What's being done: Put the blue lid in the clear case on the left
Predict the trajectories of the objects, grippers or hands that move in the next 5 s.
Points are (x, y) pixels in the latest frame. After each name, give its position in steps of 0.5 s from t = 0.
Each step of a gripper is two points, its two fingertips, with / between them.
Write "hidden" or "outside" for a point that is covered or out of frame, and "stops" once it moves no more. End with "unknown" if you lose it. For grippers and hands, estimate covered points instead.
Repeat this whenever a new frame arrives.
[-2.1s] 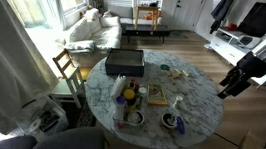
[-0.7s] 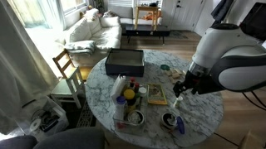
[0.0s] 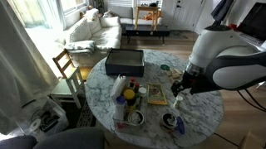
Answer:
gripper: (190, 93)/(175, 96) (189, 99)/(174, 99) (194, 112)/(178, 109) (194, 112)/(177, 110) (193, 114)/(175, 109) (191, 117)/(174, 110) (192, 120)/(175, 114) (193, 121)/(176, 115) (191, 122)/(176, 116) (187, 123)/(178, 120) (184, 122)/(182, 121)

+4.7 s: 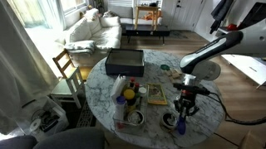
blue round lid: (182, 125) (185, 119) (187, 114) (183, 110) (172, 109) (169, 109) (163, 106) (148, 102) (141, 108) (140, 111) (141, 112)
gripper: (185, 123)/(180, 121) (184, 121)/(183, 120) (192, 112)/(190, 111) (188, 104)/(186, 104) (174, 101)/(171, 102) (170, 100)/(168, 100) (166, 98)/(164, 99) (149, 95)/(147, 95) (141, 100)/(139, 100) (140, 103)/(139, 104) (140, 104)/(139, 105)

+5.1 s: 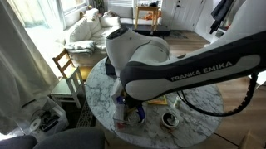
blue round lid: (141, 112) (141, 114) (138, 115) (138, 115) (138, 115) (138, 115) (138, 115) (137, 115) (137, 116) (136, 118) (136, 118)
gripper: (141, 104)/(139, 105) (141, 106)/(140, 107) (143, 103)/(134, 109) (145, 99)/(131, 110) (144, 99)/(136, 105) (141, 104)/(141, 104) (144, 108)/(144, 109) (142, 110)/(142, 110) (143, 114)/(143, 114) (143, 114)/(143, 115) (142, 117)/(142, 118)

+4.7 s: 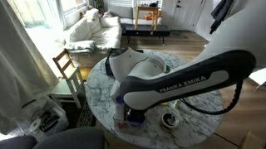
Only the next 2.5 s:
gripper: (143, 116)/(142, 116) (141, 117)/(141, 117) (141, 111)/(141, 111) (143, 106)/(143, 106) (146, 100)/(140, 106) (153, 94)/(141, 105)

